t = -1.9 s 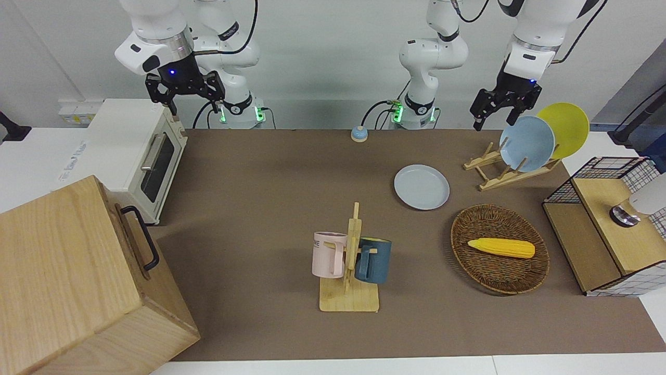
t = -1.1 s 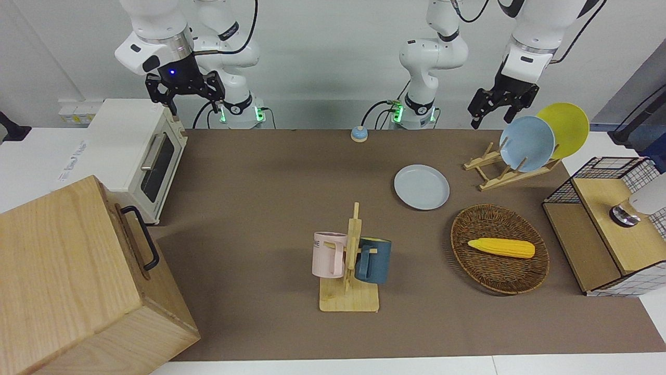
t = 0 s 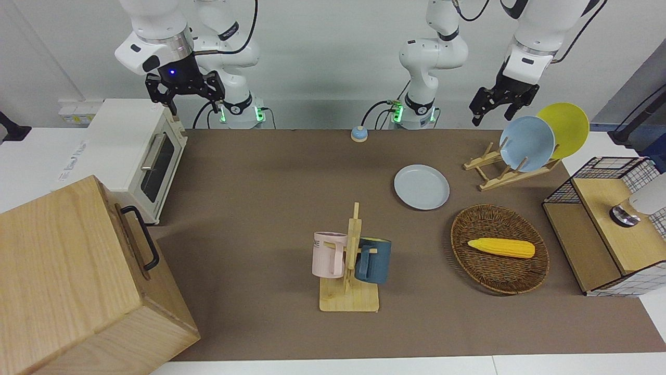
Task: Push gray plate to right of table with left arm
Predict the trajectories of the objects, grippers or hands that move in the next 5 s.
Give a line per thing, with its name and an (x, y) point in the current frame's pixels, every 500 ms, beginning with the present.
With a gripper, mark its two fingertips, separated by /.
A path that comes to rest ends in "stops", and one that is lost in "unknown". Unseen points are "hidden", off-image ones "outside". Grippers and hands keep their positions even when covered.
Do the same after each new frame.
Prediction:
gray plate: (421, 186) (421, 186) (421, 186) (421, 186) (421, 186) (421, 186) (421, 186) (416, 186) (396, 184) (376, 182) (358, 181)
robot's left gripper: (476, 124)/(506, 118) (471, 129)/(500, 123) (459, 157)/(486, 152) (448, 168)/(473, 163) (439, 173)/(462, 168) (434, 176)/(456, 172) (432, 179)/(449, 176) (437, 180)/(439, 179) (421, 179)/(422, 179) (398, 177)/(399, 177) (380, 176)/(381, 175)

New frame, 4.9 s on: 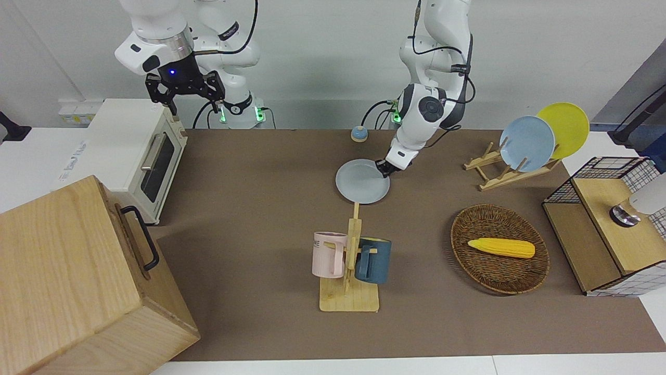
gray plate: (362, 181) (345, 182) (331, 183) (315, 183) (302, 183) (296, 183) stops
robot's left gripper: (384, 176)/(385, 176) (368, 176)/(368, 176) (351, 178)/(352, 177) (336, 176)/(337, 176) (323, 176)/(324, 176) (316, 176)/(319, 176) (309, 175)/(332, 173) (341, 175)/(366, 173) (383, 180)/(409, 177) (421, 162)/(450, 160) (441, 137)/(471, 135)

